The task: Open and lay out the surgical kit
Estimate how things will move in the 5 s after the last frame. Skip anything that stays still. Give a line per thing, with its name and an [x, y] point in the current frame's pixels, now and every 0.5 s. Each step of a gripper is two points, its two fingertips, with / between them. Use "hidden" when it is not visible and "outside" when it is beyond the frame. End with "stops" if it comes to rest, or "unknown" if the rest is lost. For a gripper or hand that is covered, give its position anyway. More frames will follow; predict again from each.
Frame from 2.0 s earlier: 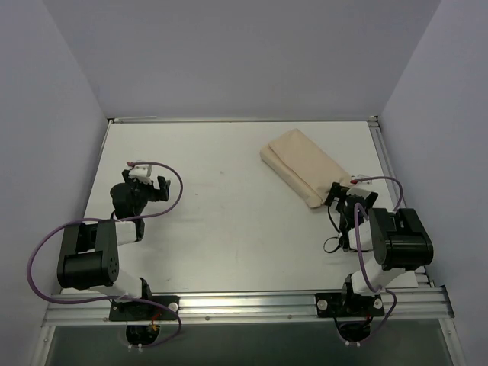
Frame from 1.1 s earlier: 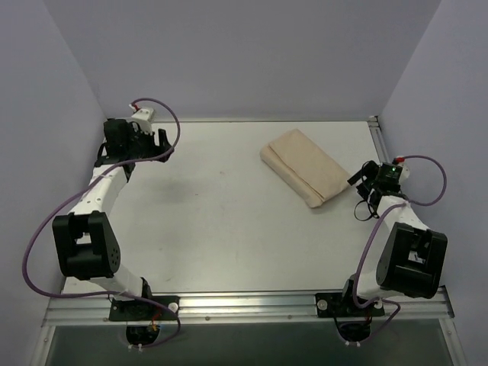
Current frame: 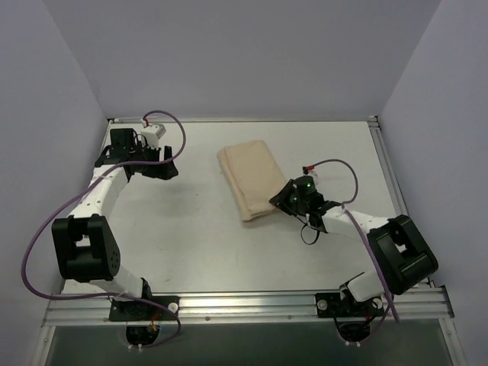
beige cloth wrap: [252, 180] [229, 185] [233, 186] [234, 186] [237, 187] [238, 187] [236, 187] [236, 187] [264, 190] [271, 194] [271, 194]
robot's left gripper: [162, 168]/[178, 172] [177, 177]/[192, 181] [203, 173]/[214, 177] [209, 179]/[214, 181] [215, 178]/[221, 181] [200, 166]/[209, 170] [186, 170]/[196, 172] [188, 170]/[197, 172] [207, 175]/[219, 183] [261, 203]/[265, 227] [260, 214]/[260, 220]
robot's right gripper: [270, 201]/[274, 203] [225, 217]/[243, 220] [248, 193]/[267, 195] [254, 201]/[272, 202] [254, 199]/[273, 201] [220, 212]/[237, 202] [222, 220]/[232, 212] [229, 208]/[231, 206] [318, 208]/[323, 211] [325, 206]/[346, 227] [322, 203]/[343, 222]

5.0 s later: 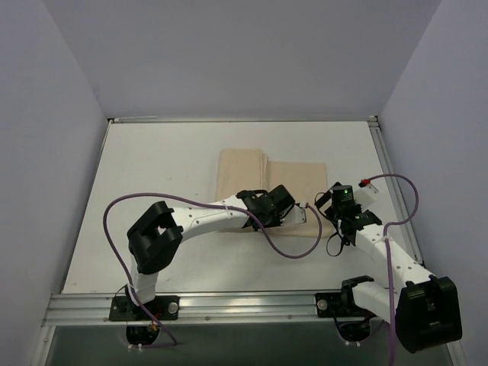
beige cloth wrap: [271, 194] [271, 194] [259, 194] [246, 192] [242, 193] stops
robot's left gripper: [260, 215]/[260, 219] [257, 211]/[257, 211] [187, 177]/[187, 177] [158, 204]/[158, 204] [138, 206]/[149, 209] [173, 190]/[177, 193] [169, 203]/[172, 205] [164, 149]/[172, 152] [171, 152]/[180, 154] [172, 154]/[180, 156] [178, 154]/[178, 154]
robot's right gripper: [322, 203]/[343, 222] [317, 203]/[339, 221] [304, 204]/[327, 218] [302, 201]/[326, 214] [309, 191]/[333, 204] [312, 186]/[328, 193] [315, 175]/[329, 181] [312, 157]/[324, 161] [312, 167]/[320, 169] [314, 166]/[319, 167] [316, 166]/[318, 167]

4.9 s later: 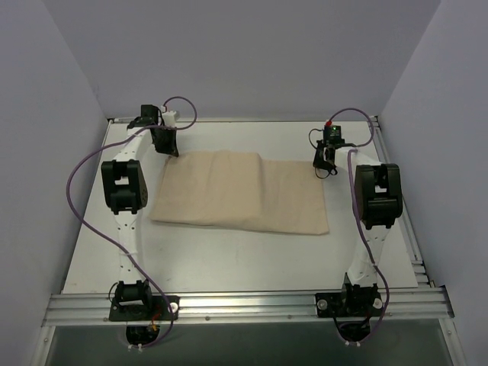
beige cloth wrap: [241, 193] [241, 191] [240, 188] [239, 191] [237, 198] [237, 208] [235, 216] [234, 217] [233, 218] [233, 221] [234, 223]
robot's left gripper: [178, 154]/[178, 154] [177, 142]/[177, 142] [165, 143]/[165, 143] [161, 156]/[161, 156] [145, 191]/[145, 191] [138, 226]/[138, 226] [133, 192]/[143, 198] [164, 193]/[173, 200] [156, 212]/[156, 212] [144, 239]/[146, 242] [133, 171]/[143, 178]
robot's right gripper: [316, 166]/[318, 167] [319, 157]/[321, 158] [319, 156]/[322, 157] [308, 178]/[310, 178] [296, 240]/[298, 241] [312, 262]/[314, 263] [317, 274]/[320, 275] [317, 274]/[320, 275] [317, 272]/[319, 273] [314, 268]/[327, 273] [309, 194]/[332, 202]

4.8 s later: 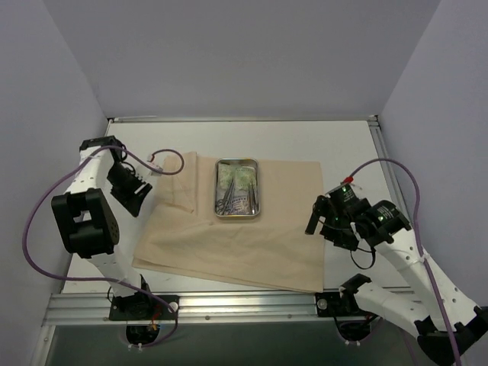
beige cloth wrap: [234, 223] [235, 223] [236, 223] [240, 213] [240, 205] [240, 196] [240, 190] [240, 192] [239, 195] [241, 204] [241, 207]
steel instrument tray: [237, 188] [237, 188] [237, 188] [241, 180] [241, 173] [241, 166] [242, 159] stops
robot's left gripper: [130, 208]/[138, 216] [157, 163]/[173, 168] [163, 164]/[178, 165] [176, 159]/[176, 159] [163, 134]/[176, 135] [157, 154]/[170, 156] [151, 217]/[166, 216] [164, 223]/[165, 224] [154, 235]/[154, 235] [143, 234]/[150, 241] [158, 188]/[167, 192]
robot's right gripper: [306, 233]/[334, 244] [319, 169]/[338, 175] [310, 164]/[319, 166] [315, 156]/[317, 157] [311, 134]/[314, 135] [325, 145]/[342, 155] [316, 211]/[334, 217] [308, 234]/[323, 241] [323, 233]/[326, 235] [326, 245]/[328, 247] [321, 244]/[334, 250]

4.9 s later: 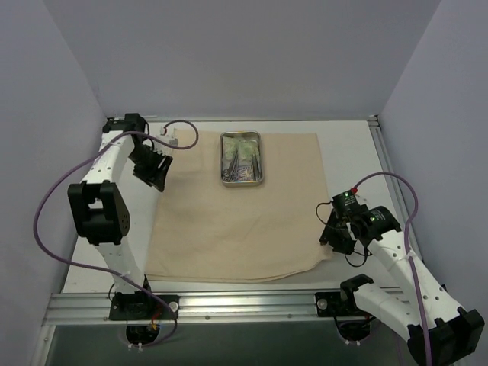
steel instrument tray: [242, 159] [242, 160] [242, 161] [242, 158] [242, 156] [242, 156] [242, 156] [243, 156] [254, 172] [274, 200] [300, 219]
robot's left gripper: [154, 186]/[164, 191] [167, 200]/[176, 201] [166, 196]/[176, 197] [161, 182]/[170, 182] [167, 178]/[167, 178] [159, 176]/[169, 176] stops
robot's right gripper: [322, 244]/[333, 250] [318, 193]/[336, 203] [318, 169]/[332, 174] [318, 157]/[320, 157] [319, 150]/[321, 151] [304, 134]/[318, 137] [258, 145]/[268, 145] [261, 151]/[263, 151] [267, 161]/[269, 161] [293, 197]/[296, 197] [325, 218]/[327, 219]

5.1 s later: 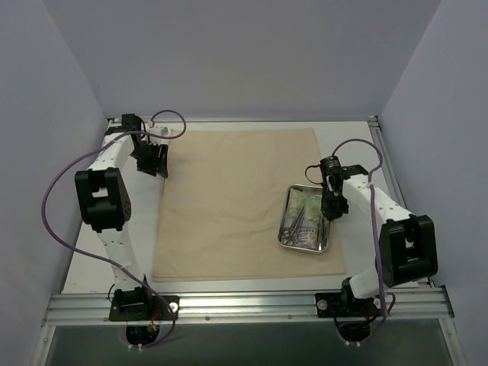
robot's right gripper: [328, 219]/[331, 219] [323, 218]/[333, 218] [275, 197]/[292, 197] [279, 219]/[282, 219] [280, 229]/[283, 229] [278, 232]/[287, 231] [300, 210]/[305, 211] [296, 220]/[302, 221] [294, 227]/[298, 228] stops

